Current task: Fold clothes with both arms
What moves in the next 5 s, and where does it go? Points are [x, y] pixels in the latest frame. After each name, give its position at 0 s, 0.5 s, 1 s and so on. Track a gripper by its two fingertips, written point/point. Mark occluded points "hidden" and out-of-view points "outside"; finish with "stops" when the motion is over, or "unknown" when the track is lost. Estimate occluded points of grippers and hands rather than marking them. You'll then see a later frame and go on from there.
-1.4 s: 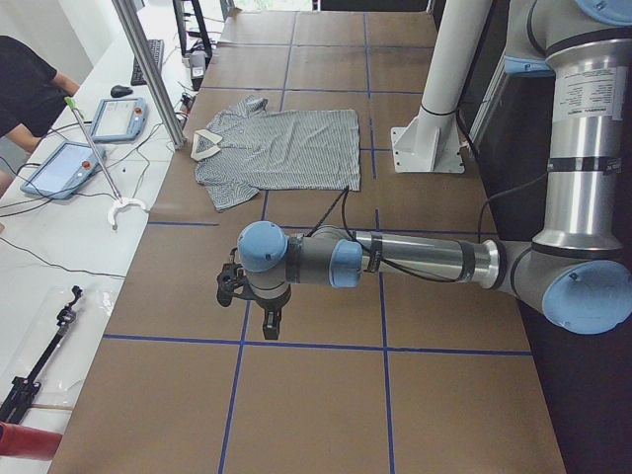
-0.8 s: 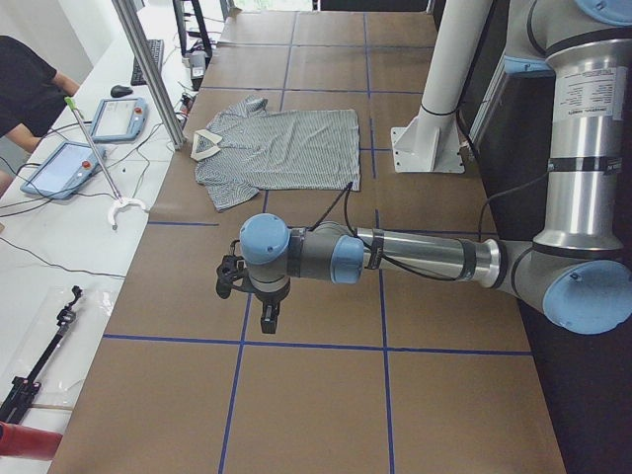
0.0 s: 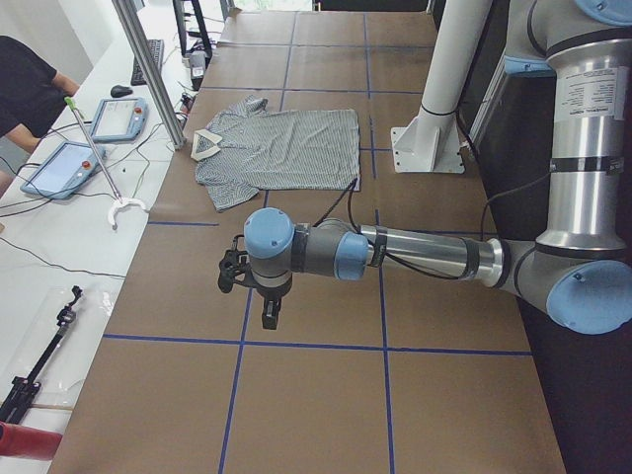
robot's left gripper: [272, 322]/[279, 287] [273, 322]/[279, 287] [271, 319]/[278, 284] [271, 304]/[280, 270] [272, 301]/[280, 266] [272, 300]/[280, 265] [271, 300]/[280, 265] [270, 298]/[279, 263] [270, 297]/[279, 262] [270, 296]/[279, 261] [265, 286]/[275, 253]
robot's right gripper: [319, 15]/[316, 8] [320, 19]/[318, 13] [301, 39]/[300, 32] [265, 79]/[271, 72] [247, 99]/[255, 93] [248, 101]/[256, 95] [251, 100]/[254, 98] [250, 100]/[250, 100] [245, 111]/[245, 111] [239, 122]/[239, 122] [235, 123]/[236, 123]

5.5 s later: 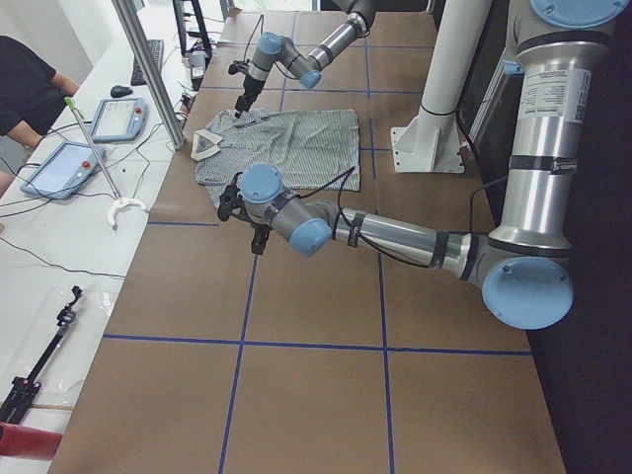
robot's left gripper: [262, 248]/[271, 219] [248, 206]/[254, 181] [227, 211]/[233, 191] [217, 215]/[222, 200] [218, 213]/[223, 200] [218, 213]/[222, 202] [218, 208]/[219, 206] [221, 179]/[221, 178] [235, 163]/[235, 162] [230, 167]/[230, 167] [237, 155]/[240, 143]
robot's right gripper: [239, 120]/[246, 115] [256, 96]/[263, 92] [263, 86]/[269, 82] [270, 84]/[276, 81] [273, 83]/[278, 80] [275, 83]/[280, 80] [276, 83]/[281, 80] stops

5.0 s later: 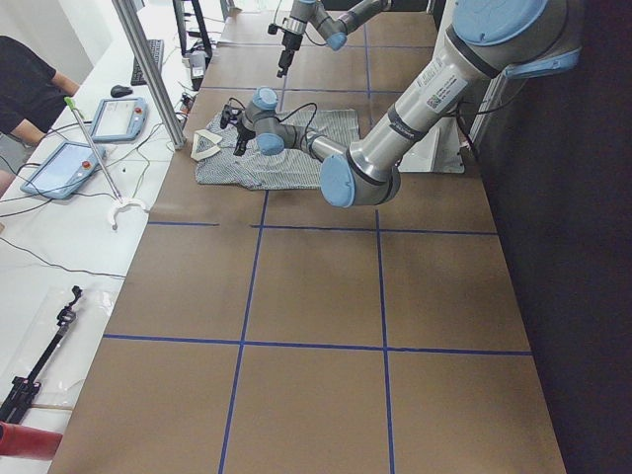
robot's left gripper: [237, 155]/[239, 144] [268, 150]/[272, 133] [284, 154]/[287, 136] [284, 157]/[287, 139] [285, 158]/[288, 139] [285, 159]/[287, 140] [284, 158]/[287, 140] [284, 159]/[287, 140] [285, 160]/[288, 141] [285, 159]/[288, 140] [298, 155]/[298, 135]
robot's right gripper: [280, 80]/[285, 78] [304, 107]/[312, 104] [341, 115]/[351, 111] [355, 112]/[365, 107] [355, 113]/[363, 109] [351, 112]/[359, 108] [349, 116]/[357, 111] [348, 116]/[356, 111] [349, 114]/[355, 111] [352, 114]/[353, 113] [351, 109]/[351, 109]

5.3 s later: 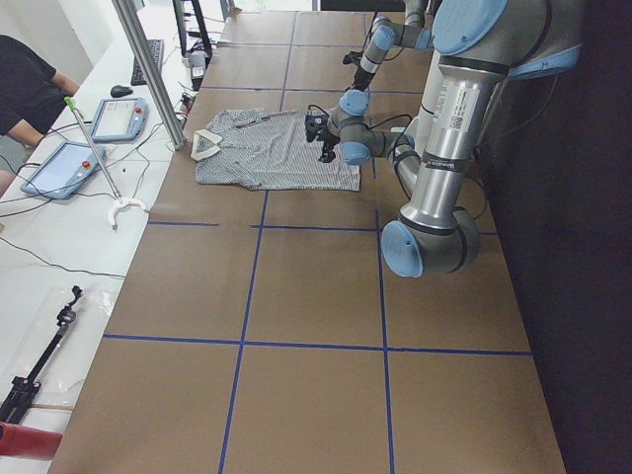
robot's left gripper: [321, 161]/[319, 143] [345, 183]/[340, 166] [354, 191]/[350, 176] [359, 194]/[355, 180] [359, 195]/[356, 183] [358, 192]/[357, 187] [359, 180]/[359, 180] [375, 160]/[375, 160] [376, 150]/[376, 150] [330, 146]/[330, 146] [287, 159]/[287, 159]
robot's right gripper: [349, 106]/[350, 106] [349, 106]/[349, 106] [349, 106]/[349, 106] [349, 106]/[349, 106] [349, 106]/[349, 106] [349, 106]/[349, 106] [349, 105]/[349, 105] [362, 94]/[363, 94] [367, 82]/[368, 82] [335, 93]/[335, 93] [295, 92]/[295, 92]

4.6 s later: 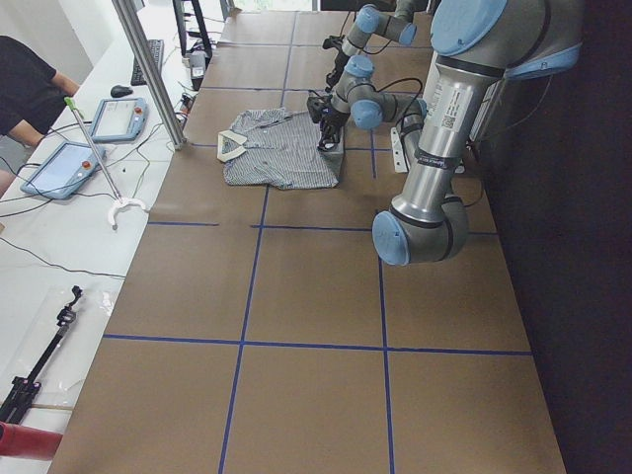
striped polo shirt: [283, 149] [275, 148] [271, 148] stops
robot's left gripper: [322, 147]/[322, 147] [280, 162]/[280, 161] [252, 172]/[252, 172] [240, 179]/[240, 179] [236, 179]/[236, 179] [237, 180]/[237, 177] [243, 173]/[242, 166] [246, 170]/[246, 163] stops
robot's right gripper: [329, 94]/[329, 94] [288, 93]/[289, 93] [261, 101]/[261, 101] [252, 106]/[252, 106] [251, 109]/[251, 109] [247, 110]/[252, 108] [257, 100]/[265, 98] [288, 101]/[298, 98] [298, 109]/[308, 106] [301, 113]/[311, 110] [306, 112]/[307, 112]

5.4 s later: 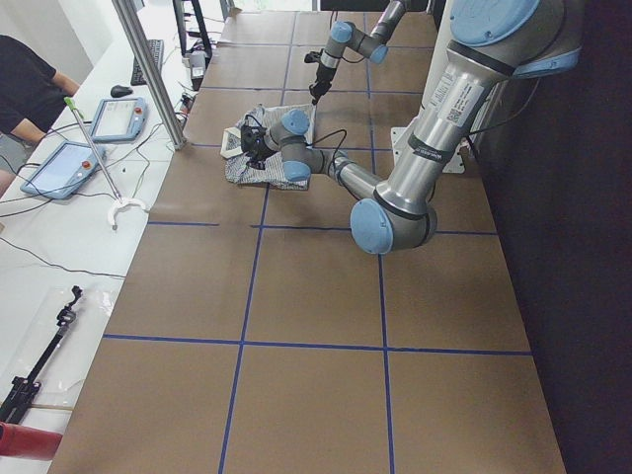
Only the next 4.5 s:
striped polo shirt: [270, 145] [299, 136] [328, 128] [343, 123] stops
robot's left gripper: [248, 166]/[248, 158] [260, 154]/[260, 146] [274, 147]/[273, 138] [303, 145]/[301, 136] [338, 160]/[335, 150] [346, 169]/[342, 159] [346, 170]/[343, 161] [346, 172]/[342, 162] [345, 172]/[342, 164] [339, 167]/[338, 166]
robot's right gripper: [315, 107]/[315, 107] [362, 94]/[363, 94] [394, 85]/[395, 84] [381, 86]/[387, 81] [335, 81]/[345, 78] [325, 81]/[336, 79] stops

